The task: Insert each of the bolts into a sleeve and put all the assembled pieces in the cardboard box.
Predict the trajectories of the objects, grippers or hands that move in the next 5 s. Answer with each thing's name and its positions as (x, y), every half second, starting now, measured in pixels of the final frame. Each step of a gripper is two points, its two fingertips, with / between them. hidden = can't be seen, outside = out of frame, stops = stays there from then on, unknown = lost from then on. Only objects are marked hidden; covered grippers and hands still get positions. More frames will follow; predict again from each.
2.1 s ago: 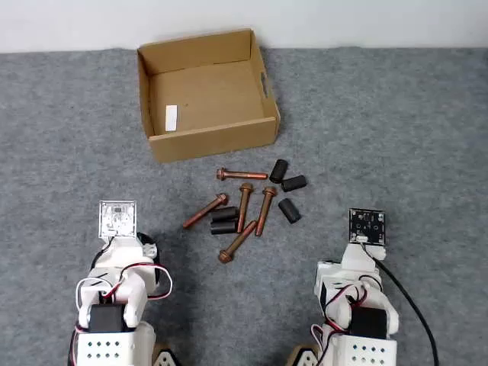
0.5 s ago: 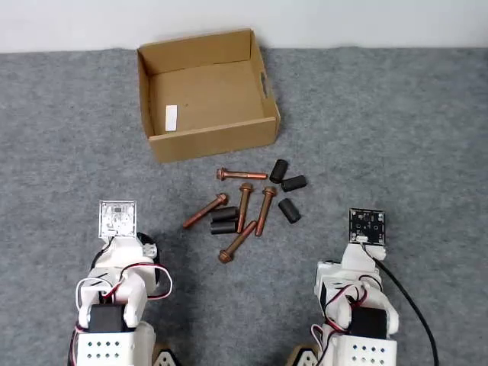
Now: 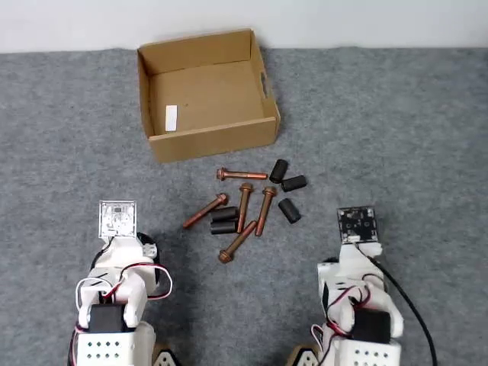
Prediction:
black sleeve: (289, 210) (289, 210) hidden (289, 210) (289, 210) (297, 215) (306, 219) (319, 227) (339, 241) (360, 255) (365, 255)
left gripper: (137, 234)/(142, 234) (137, 234)/(142, 234) (137, 234)/(142, 234) (137, 234)/(142, 234) (137, 234)/(142, 234) (137, 234)/(142, 234) (137, 234)/(142, 234) (139, 232)/(146, 232) (145, 225)/(157, 227) (150, 219)/(167, 221) (184, 208)/(200, 215)
right gripper: (331, 259)/(338, 259) (326, 239)/(338, 238) (291, 223)/(310, 215) (279, 213)/(298, 203) (280, 215)/(297, 206) (289, 218)/(305, 210) (298, 220)/(313, 215) (311, 226)/(327, 223) (331, 236)/(348, 238) (350, 247)/(369, 252) (355, 246)/(375, 254)

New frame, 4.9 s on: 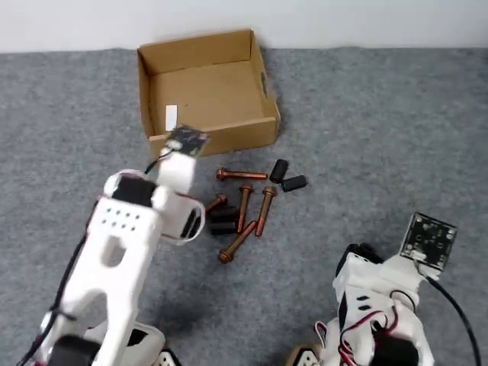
black sleeve: (364, 255) (365, 255) (365, 255) (365, 255) (359, 254) (351, 254) (342, 253) (316, 253) (285, 253) (254, 253) (255, 254)
copper bolt: (206, 211) (206, 211) (206, 211) (207, 208) (200, 205) (192, 201) (183, 197) (198, 203) (220, 211) (241, 220) (240, 225)
left gripper: (179, 211)/(196, 218) (202, 193)/(216, 205) (210, 192)/(224, 204) (212, 196)/(222, 207) (204, 194)/(214, 203) (193, 190)/(205, 197) (183, 186)/(196, 191) (194, 191)/(208, 197) (212, 198)/(227, 205) (229, 205)/(245, 213) (226, 210)/(243, 217)
right gripper: (355, 246)/(374, 254) (355, 246)/(375, 253) (355, 246)/(375, 253) (355, 246)/(375, 254) (349, 246)/(369, 253) (340, 246)/(361, 252) (332, 246)/(352, 250) (306, 248)/(325, 248) (275, 249)/(294, 245) (244, 251)/(262, 242) (244, 252)/(262, 243)

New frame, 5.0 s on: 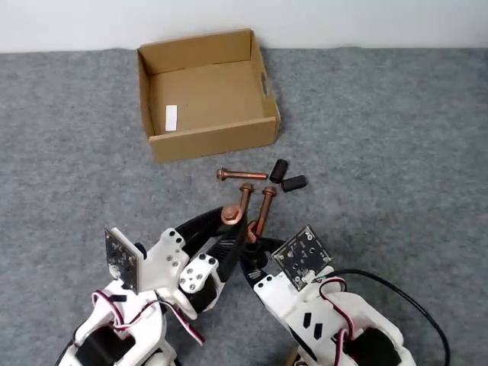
black sleeve: (255, 254) (255, 255) (251, 251) (253, 252) (270, 245) (283, 196) (261, 108) hidden hidden hidden hidden
copper bolt: (240, 225) (246, 234) (247, 245) (251, 248) (270, 241) (284, 192) (261, 104) (242, 79) hidden (223, 122) (223, 122)
left gripper: (226, 210)/(243, 217) (233, 222)/(250, 231) (236, 233)/(252, 242) (231, 231)/(252, 256) (191, 228)/(204, 251) (141, 228)/(147, 229) (142, 233)/(147, 233) stops
right gripper: (244, 252)/(262, 243) (246, 252)/(263, 242) (242, 252)/(259, 239) (243, 252)/(261, 238) (260, 241)/(280, 232) (273, 192)/(293, 190) (252, 107)/(269, 104) (235, 84)/(251, 82) (226, 114)/(244, 111) (231, 117)/(254, 111) (267, 148)/(283, 138)

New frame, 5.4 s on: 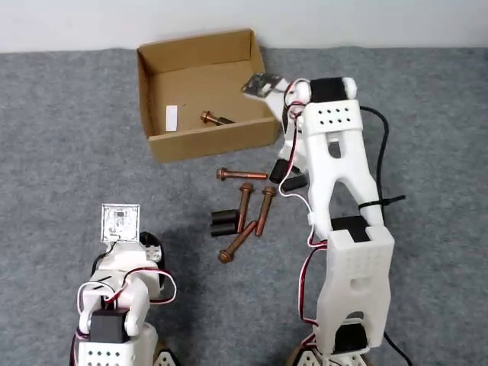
black sleeve: (294, 183) (294, 183) hidden hidden (294, 171) (336, 218) (364, 241) (370, 245) stops
left gripper: (142, 233)/(147, 233) (141, 233)/(146, 233) (139, 232)/(144, 232) (138, 231)/(144, 231) (138, 231)/(143, 231) (152, 235)/(158, 235) (154, 223)/(160, 223) (156, 217)/(166, 218) (209, 199)/(226, 202) (248, 185)/(267, 189) (260, 192)/(278, 197)
right gripper: (295, 172)/(307, 159) (290, 187)/(298, 169) (290, 193)/(294, 176) (291, 184)/(295, 169) (291, 175)/(297, 162) (330, 216)/(344, 218) (354, 237)/(373, 243) (358, 241)/(379, 248) stops

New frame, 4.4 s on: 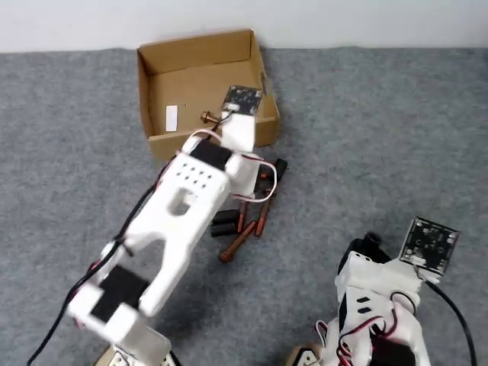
black sleeve: (371, 245) (371, 245) (371, 245) (371, 245) (367, 244) (340, 245) (280, 255) (233, 263) (228, 262) stops
copper bolt: (265, 210) (265, 210) (265, 210) (263, 198) (246, 192) (221, 200) (201, 218) (198, 230) (207, 231) (215, 243) (217, 253)
left gripper: (245, 183)/(265, 187) (260, 191)/(279, 196) (262, 197)/(274, 201) (259, 184)/(272, 187) (241, 175)/(254, 178) (214, 182)/(229, 184) (191, 202)/(207, 205) (183, 215)/(201, 221) (193, 216)/(210, 224) (201, 230)/(218, 240) (202, 245)/(220, 252)
right gripper: (359, 242)/(380, 249) (359, 242)/(380, 249) (359, 242)/(380, 249) (359, 242)/(380, 249) (355, 241)/(376, 247) (329, 244)/(350, 247) (270, 257)/(289, 251) (223, 268)/(239, 254) (219, 267)/(234, 252) stops

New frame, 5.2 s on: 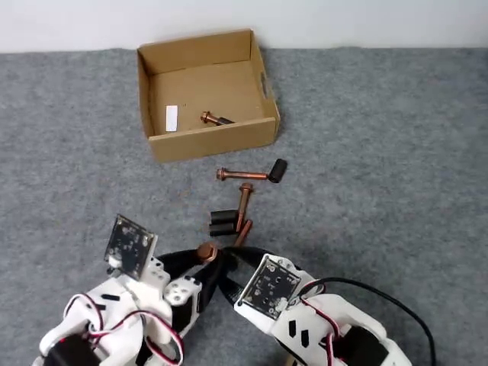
black sleeve: (224, 261) (242, 248) (267, 216) (267, 150) (251, 98) hidden hidden (249, 120) stops
copper bolt: (217, 257) (240, 243) (267, 210) (267, 146) (251, 95) (247, 79) hidden hidden (249, 117) stops
black sleeve: (278, 171) (278, 171) (278, 171) hidden (278, 171) (278, 171) (278, 171) (278, 171) (278, 171) (282, 164) (286, 155)
left gripper: (202, 251)/(220, 256) (169, 225)/(182, 228) (152, 215)/(160, 216) (153, 221)/(159, 221) (154, 225)/(160, 225) stops
right gripper: (217, 268)/(230, 252) (234, 249)/(250, 234) (257, 213)/(277, 206) (256, 148)/(276, 144) (243, 97)/(260, 95) (240, 95)/(257, 92) (243, 117)/(262, 115) (251, 131)/(273, 129) (262, 157)/(284, 156) (269, 156)/(290, 156) (276, 149)/(294, 150)

